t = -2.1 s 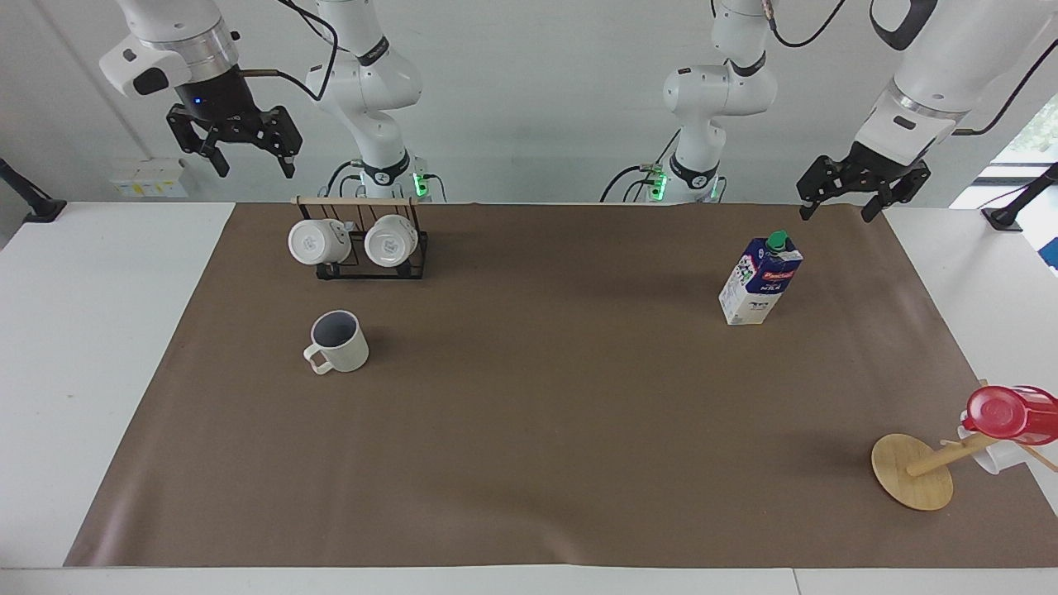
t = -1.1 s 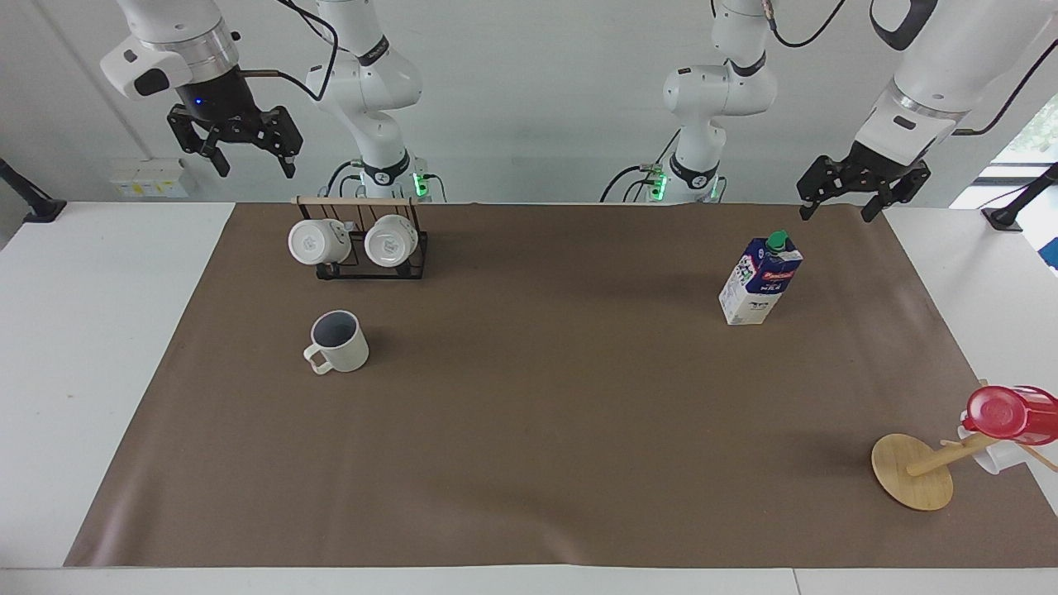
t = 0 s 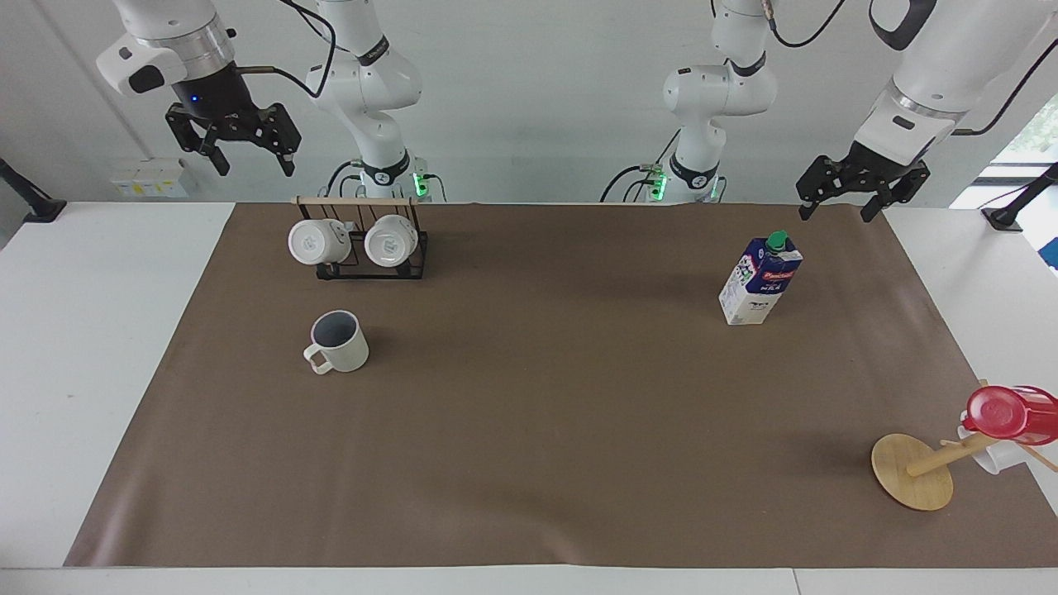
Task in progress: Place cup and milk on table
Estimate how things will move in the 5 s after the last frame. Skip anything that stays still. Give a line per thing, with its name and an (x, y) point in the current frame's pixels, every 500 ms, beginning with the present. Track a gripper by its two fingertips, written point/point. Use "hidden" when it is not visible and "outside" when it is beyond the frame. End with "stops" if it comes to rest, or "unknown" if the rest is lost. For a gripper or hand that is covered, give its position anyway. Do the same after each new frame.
robot's left gripper: (807, 216)/(864, 217) (807, 216)/(865, 217) (807, 216)/(865, 217) (807, 216)/(865, 217) (804, 215)/(861, 216) (805, 214)/(863, 215) (806, 214)/(864, 215) (806, 214)/(864, 215) (802, 213)/(859, 215) (799, 210)/(856, 212) (789, 209)/(844, 211)
robot's right gripper: (227, 171)/(288, 172) (231, 175)/(291, 176) (250, 218)/(308, 218) (283, 269)/(338, 269) (311, 314)/(361, 315) (331, 333)/(379, 335) (332, 339)/(378, 342) (349, 344)/(366, 345) (357, 345)/(359, 345) (352, 342)/(354, 342) (360, 317)/(362, 318)

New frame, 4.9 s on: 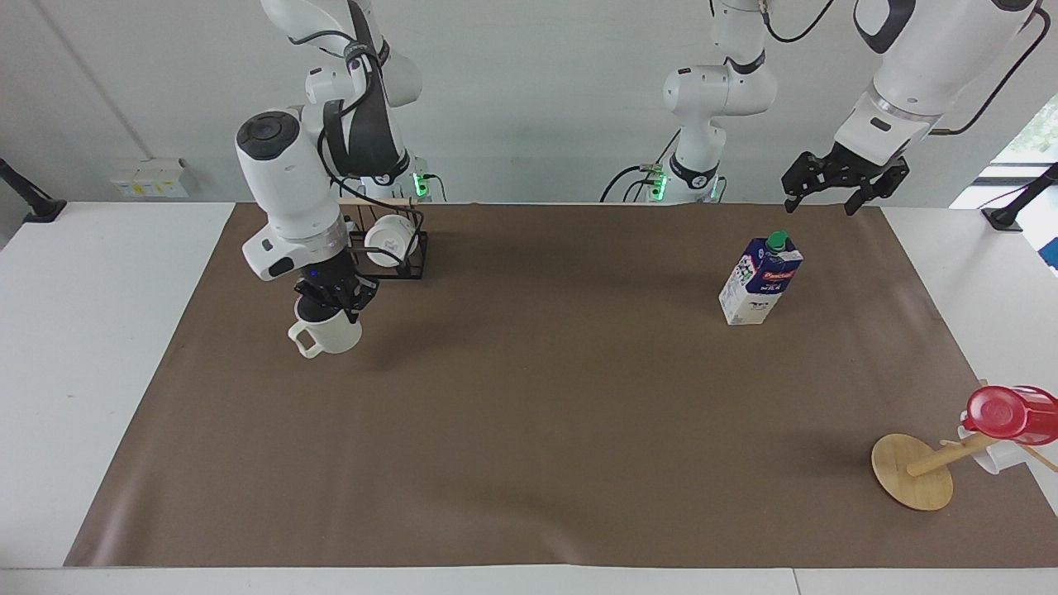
white mug with dark interior: (327, 326) (403, 309) (471, 308) (521, 318) stops
robot's left gripper: (792, 209)/(847, 211) (777, 206)/(831, 208) (766, 212)/(818, 215) (760, 219)/(811, 222) (755, 226)/(805, 228) (753, 232)/(801, 235) (751, 238)/(799, 240) (751, 242)/(799, 244) (754, 249)/(801, 251) (755, 258)/(802, 259) (753, 260)/(798, 261)
robot's right gripper: (352, 319)/(354, 319) (424, 305)/(426, 305) (494, 306)/(496, 307) (542, 317)/(544, 317) (538, 325)/(540, 325) (536, 326)/(538, 326) (529, 324)/(544, 327) (516, 311)/(562, 318) (464, 291)/(514, 298) (373, 271)/(426, 276) (289, 234)/(343, 240)

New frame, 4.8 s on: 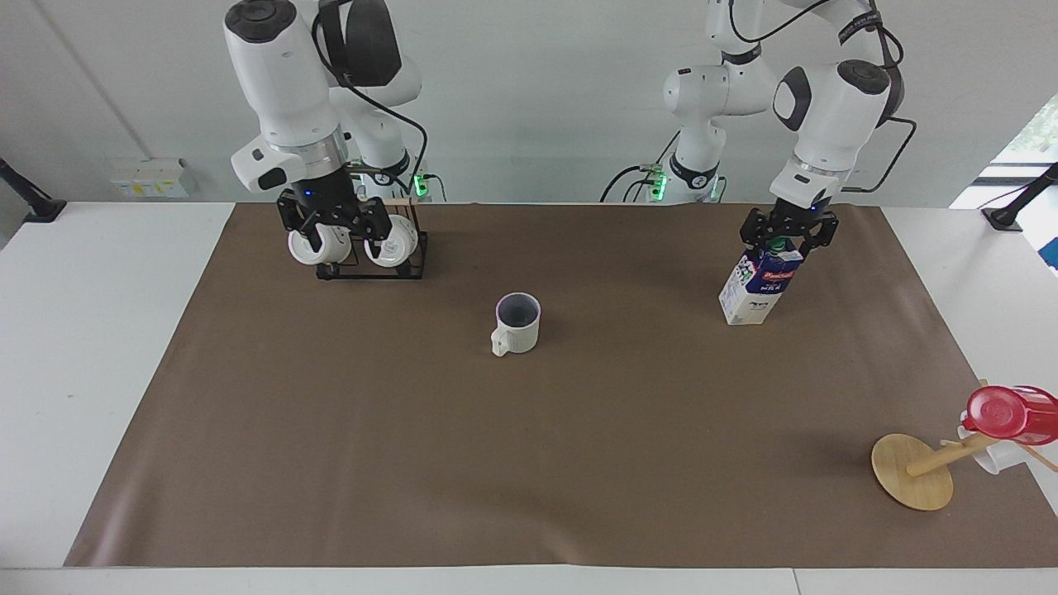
blue and white milk carton: (759, 279) (759, 279) (762, 281) (764, 276) (726, 270) (671, 281) (623, 286) (601, 300) (586, 312) stops
robot's left gripper: (752, 259)/(799, 261) (756, 262)/(793, 263) (762, 263)/(791, 264) (766, 258)/(794, 258) (727, 249)/(755, 248) (672, 260)/(699, 258) (620, 267)/(646, 265) (584, 284)/(610, 281) (578, 292)/(604, 288) stops
robot's right gripper: (319, 249)/(373, 254) (260, 228)/(313, 234) (230, 224)/(283, 230) (207, 195)/(265, 201) (207, 162)/(268, 167) (221, 165)/(282, 169) stops

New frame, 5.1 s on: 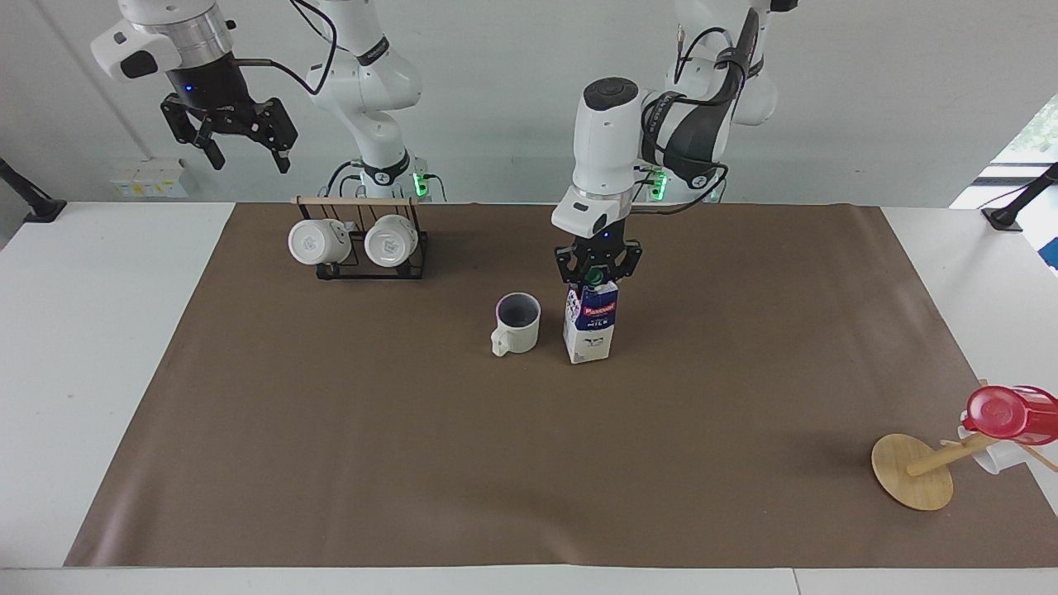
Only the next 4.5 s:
robot's left gripper: (580, 297)/(608, 294) (575, 300)/(607, 298) (567, 297)/(616, 293) (577, 276)/(628, 270) (651, 248)/(707, 244) (731, 228)/(791, 226) (786, 208)/(847, 205) (795, 208)/(854, 205) (784, 204)/(841, 204) (785, 201)/(842, 201)

